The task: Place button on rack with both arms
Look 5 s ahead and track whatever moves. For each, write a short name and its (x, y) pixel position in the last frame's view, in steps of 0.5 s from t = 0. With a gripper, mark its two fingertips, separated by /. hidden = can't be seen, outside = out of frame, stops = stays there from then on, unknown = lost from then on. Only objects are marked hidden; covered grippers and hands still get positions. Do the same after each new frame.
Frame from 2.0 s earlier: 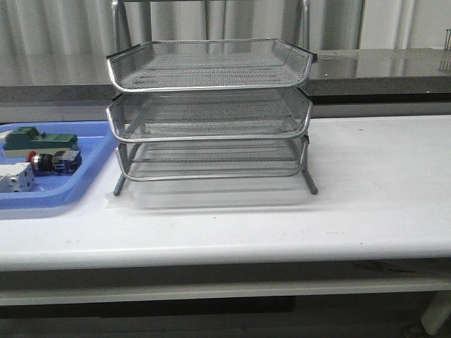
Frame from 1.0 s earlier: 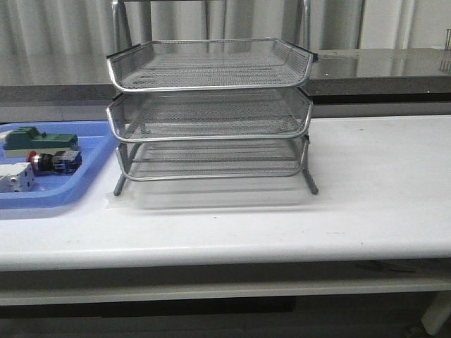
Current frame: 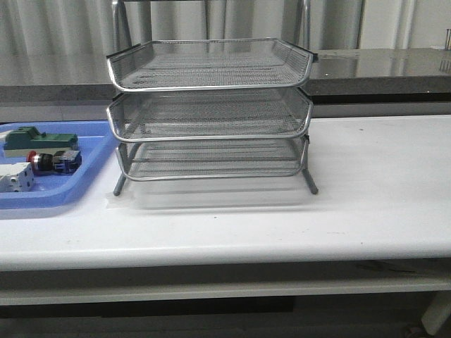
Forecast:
silver mesh middle tray: (209, 115) (209, 115) (209, 115) (209, 115) (209, 115) (209, 115) (209, 115) (208, 114) (204, 124) (203, 138) (203, 144)
robot's right gripper: outside outside outside (361, 89)/(400, 128) (307, 101)/(332, 138) (281, 111)/(303, 145) (278, 125)/(287, 138) (279, 129)/(284, 136) (277, 159)/(281, 167) (294, 181)/(299, 191) (290, 183)/(309, 215)

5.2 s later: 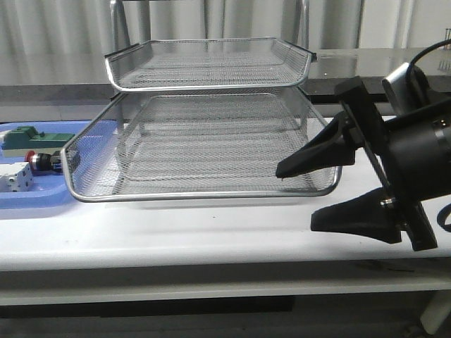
robot's left gripper: outside outside outside outside outside outside outside outside outside outside outside/(12, 103)
robot's right gripper: (284, 176)/(310, 220) (324, 175)/(363, 214) (428, 113)/outside outside outside outside stops

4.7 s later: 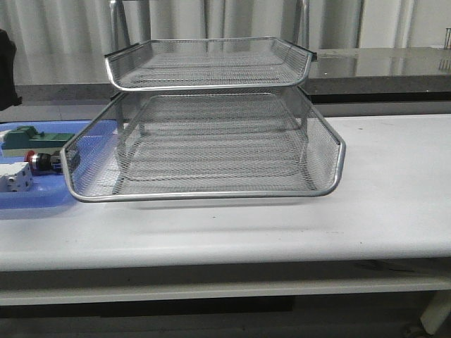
red-capped push button: (54, 162) (54, 162) (54, 162) (54, 162) (54, 162) (54, 162) (53, 161) (49, 155) (41, 85) (47, 38) (62, 6)
robot's left gripper: outside outside/(29, 95) (37, 104)/(61, 125) (41, 130)/(58, 153) (42, 138)/(58, 162) (46, 150)/(61, 175) (54, 162)/(60, 175) (50, 156)/(55, 166) (42, 82)/(48, 92) (19, 9)/(29, 18) outside

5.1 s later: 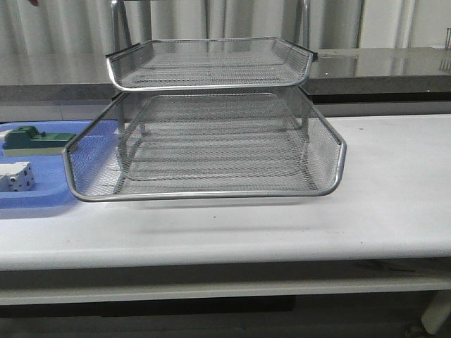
red-capped push button: (65, 0) (171, 38) (199, 130) (198, 139) (199, 153) stops
robot's left gripper: outside (183, 40)/(191, 46) (211, 131)/(217, 141) (209, 141)/(216, 152) (207, 137)/(219, 155) (173, 26)/(192, 36) outside outside outside outside outside

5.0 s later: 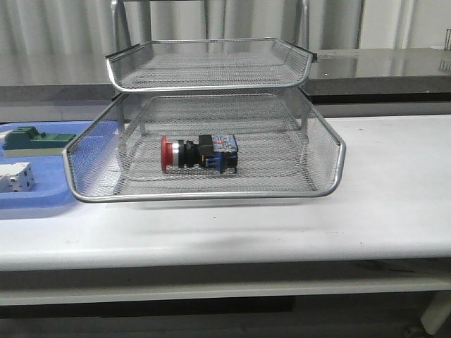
silver mesh middle tray: (204, 145) (204, 145) (204, 145) (204, 145) (204, 145) (206, 136) (209, 122) (210, 113) stops
red-capped push button: (199, 153) (199, 153) (199, 153) (199, 153) (199, 153) hidden hidden (206, 111) stops
robot's right gripper: outside outside outside (380, 200)/(380, 200) (243, 241)/(243, 241) (212, 212)/(212, 212) (218, 160)/(218, 160) (233, 150)/(233, 150) (280, 70)/(280, 70) outside outside

